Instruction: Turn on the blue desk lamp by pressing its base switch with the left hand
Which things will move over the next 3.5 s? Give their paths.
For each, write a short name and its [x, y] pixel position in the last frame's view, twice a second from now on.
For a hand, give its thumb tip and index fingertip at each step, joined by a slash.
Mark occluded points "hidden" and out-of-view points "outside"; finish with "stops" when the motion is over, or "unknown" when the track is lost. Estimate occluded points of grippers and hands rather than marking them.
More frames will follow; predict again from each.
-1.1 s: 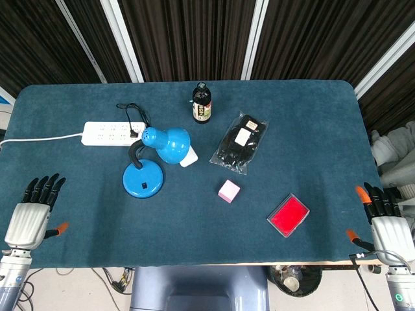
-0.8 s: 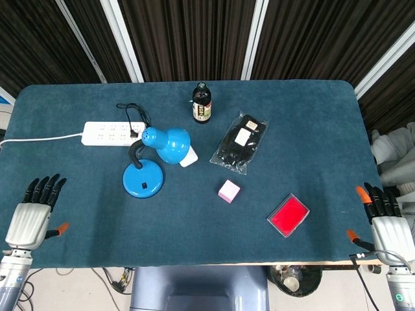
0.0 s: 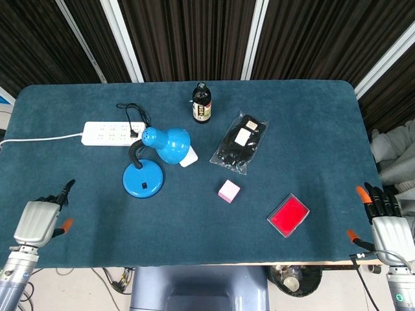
left robot hand: [71, 220]/[74, 181] [104, 212]/[115, 183] [124, 211]/[135, 184] [131, 210]/[141, 183] [133, 211]/[142, 184] [136, 214]/[145, 185] [136, 216]/[145, 187] [135, 205]/[141, 170]

